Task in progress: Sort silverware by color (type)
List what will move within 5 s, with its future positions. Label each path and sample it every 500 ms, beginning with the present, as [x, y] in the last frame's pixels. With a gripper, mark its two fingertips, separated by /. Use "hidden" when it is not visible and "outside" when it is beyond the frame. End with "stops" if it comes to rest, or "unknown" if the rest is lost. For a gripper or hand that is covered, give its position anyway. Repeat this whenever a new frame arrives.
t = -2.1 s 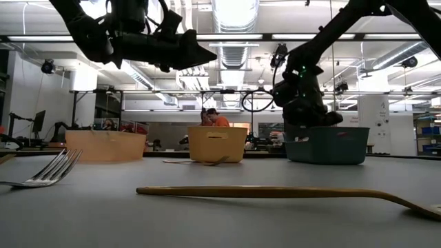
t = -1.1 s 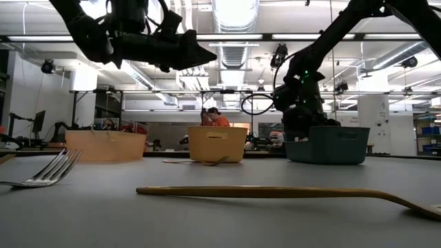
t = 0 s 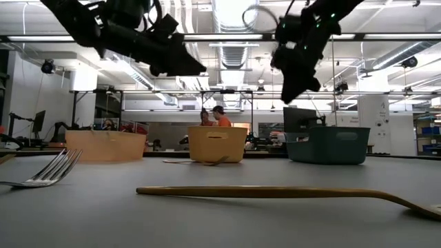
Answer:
robot's left gripper: [199, 72]/[204, 70] [186, 86]/[189, 84] [191, 87]/[192, 82] [176, 134]/[177, 135] [187, 149]/[187, 155] [187, 153]/[187, 160] [189, 157]/[188, 161] [186, 160]/[186, 162] [187, 150]/[187, 152] [185, 158]/[184, 160] [185, 159]/[184, 161]
robot's right gripper: [282, 101]/[285, 103] [260, 73]/[260, 75] [265, 74]/[263, 75] [273, 66]/[271, 67] [273, 68]/[271, 69] stops

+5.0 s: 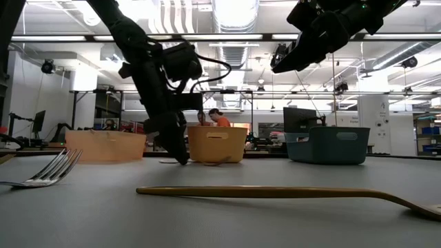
silver fork with red handle: [196, 163] [188, 163] [190, 163] [197, 123] [209, 56] [204, 49] [198, 50] [198, 53] [200, 60] [227, 82] [226, 84]
robot's left gripper: [185, 159]/[183, 161] [184, 161]/[184, 162] [181, 167]/[181, 167] [198, 123]/[198, 123] [205, 55]/[205, 55] [197, 50]/[197, 50] [192, 53]/[192, 53] [192, 53]/[192, 53] [198, 51]/[201, 51] [201, 39]/[204, 36] [212, 40]/[214, 36]
robot's right gripper: [275, 71]/[273, 72] [275, 71]/[273, 72] [273, 68]/[271, 70] [268, 62]/[267, 64] [250, 54]/[250, 57] [220, 45]/[222, 54] [199, 43]/[205, 56] [195, 44]/[198, 48] [195, 52]/[195, 52] [217, 79]/[217, 79] [216, 78]/[216, 78]

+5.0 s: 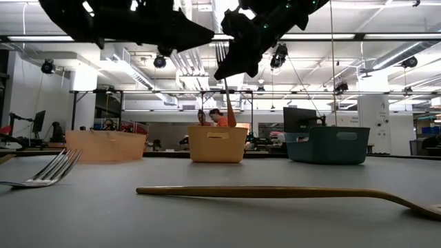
silver fork with red handle: [226, 83] [227, 86] [228, 84] [202, 114] [166, 162] stops
robot's left gripper: [211, 39]/[213, 35] [229, 52]/[232, 49] [224, 51]/[224, 51] [209, 50]/[209, 50] [190, 68]/[190, 68] [167, 92]/[167, 92] [151, 37]/[151, 37] [145, 34]/[145, 34] stops
robot's right gripper: [216, 78]/[216, 78] [217, 81]/[217, 81] [216, 79]/[216, 80] [214, 77]/[219, 81] [214, 84]/[220, 89] [189, 92]/[194, 96] [157, 106]/[162, 107] [154, 144]/[161, 142] [157, 160]/[163, 157] [157, 138]/[161, 137] [157, 144]/[165, 142]

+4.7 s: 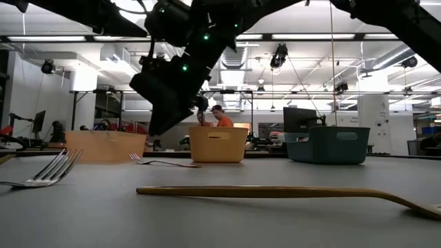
silver fork with red handle: [165, 162] [165, 162] [161, 163] [176, 163] [183, 164] [183, 164] [183, 164] [186, 131] [199, 101] [213, 111] [219, 133]
robot's right gripper: [153, 133]/[158, 133] [169, 163]/[177, 160] [166, 169]/[172, 167] [200, 175]/[201, 175] [182, 157]/[186, 156] [174, 167]/[179, 166] [177, 173]/[177, 173] [178, 137]/[178, 137] [192, 94]/[192, 94] [210, 112]/[210, 112] [214, 135]/[215, 135]

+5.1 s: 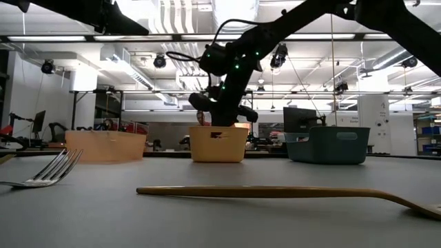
robot's left gripper: [148, 34]/[148, 34] [148, 34]/[148, 34] [148, 34]/[148, 34] [148, 34]/[148, 34] [149, 33]/[149, 33] [147, 39]/[147, 39] [134, 73]/[134, 73] [55, 110]/[55, 110] outside outside outside
robot's right gripper: [214, 137]/[214, 137] [216, 148]/[216, 148] [215, 148]/[216, 148] [213, 148]/[218, 148] [208, 115]/[212, 116] [208, 67]/[210, 68] [228, 60]/[230, 62] [238, 73]/[239, 74] [236, 73]/[237, 73] [237, 76]/[238, 76] [239, 88]/[240, 88]

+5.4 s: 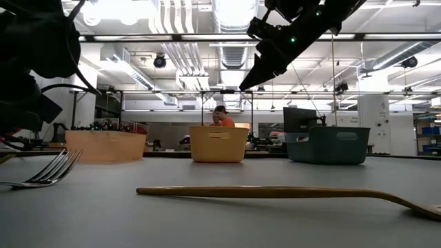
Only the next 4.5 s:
gold fork: [5, 159] [6, 160] [6, 150] [22, 133] [50, 114] [78, 95] [87, 97] [92, 105] [96, 112] [98, 116]
robot's left gripper: outside outside outside [22, 124]/[22, 124] [69, 95]/[69, 95] [102, 94]/[102, 94] [132, 73]/[132, 73] [126, 87]/[126, 87] [116, 108]/[116, 108] [106, 120]/[106, 120]
robot's right gripper: [240, 90]/[241, 89] [241, 90]/[242, 90] [240, 89]/[240, 88] [234, 87]/[234, 86] [235, 87]/[235, 86] [233, 82]/[232, 82] [236, 84]/[236, 85] [244, 82]/[243, 83] [246, 86]/[246, 86] [252, 94]/[252, 93]

